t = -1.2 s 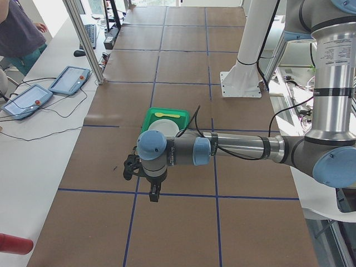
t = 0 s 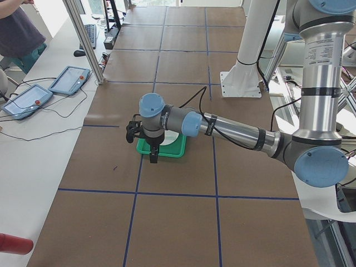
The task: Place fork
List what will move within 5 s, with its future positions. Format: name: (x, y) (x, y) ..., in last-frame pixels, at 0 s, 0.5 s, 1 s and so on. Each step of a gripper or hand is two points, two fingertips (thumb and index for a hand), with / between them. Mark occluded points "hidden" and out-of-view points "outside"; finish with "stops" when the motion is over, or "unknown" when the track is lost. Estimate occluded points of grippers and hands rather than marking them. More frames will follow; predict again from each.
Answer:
black robot gripper: (154, 163)/(154, 159) (158, 146)/(158, 142) (159, 140)/(159, 137) (159, 141)/(159, 138) (160, 142)/(160, 139) (160, 140)/(161, 138) (161, 139)/(161, 137) (161, 138)/(161, 136) (160, 139)/(160, 137) (159, 141)/(159, 140) (159, 146)/(159, 144)
human hand on the left: (32, 1)/(33, 3) (39, 12)/(41, 16) (41, 16)/(44, 20) (40, 15)/(43, 18) (40, 17)/(44, 20) (43, 19)/(47, 22) (45, 22)/(50, 25) (45, 22)/(50, 26) (45, 30)/(50, 34) (46, 47)/(51, 50) (49, 49)/(54, 52)
human hand on the right: outside (37, 12)/(40, 14) (34, 11)/(38, 14) (30, 11)/(34, 13) (32, 13)/(35, 15) (35, 17)/(38, 19) (37, 20)/(42, 22) (37, 20)/(42, 22) (37, 19)/(41, 22) outside outside

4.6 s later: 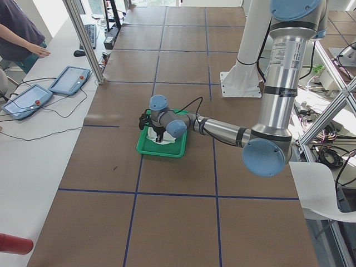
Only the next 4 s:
pale green plastic fork: (161, 139) (162, 144) (162, 148) (162, 150) hidden hidden hidden hidden hidden
black robot gripper: (159, 142)/(159, 140) (160, 147)/(160, 145) (159, 150)/(159, 147) (156, 159)/(156, 155) (150, 174)/(151, 170) (144, 189)/(145, 185) (149, 195)/(150, 190) (154, 200)/(155, 195) (159, 205)/(160, 200)

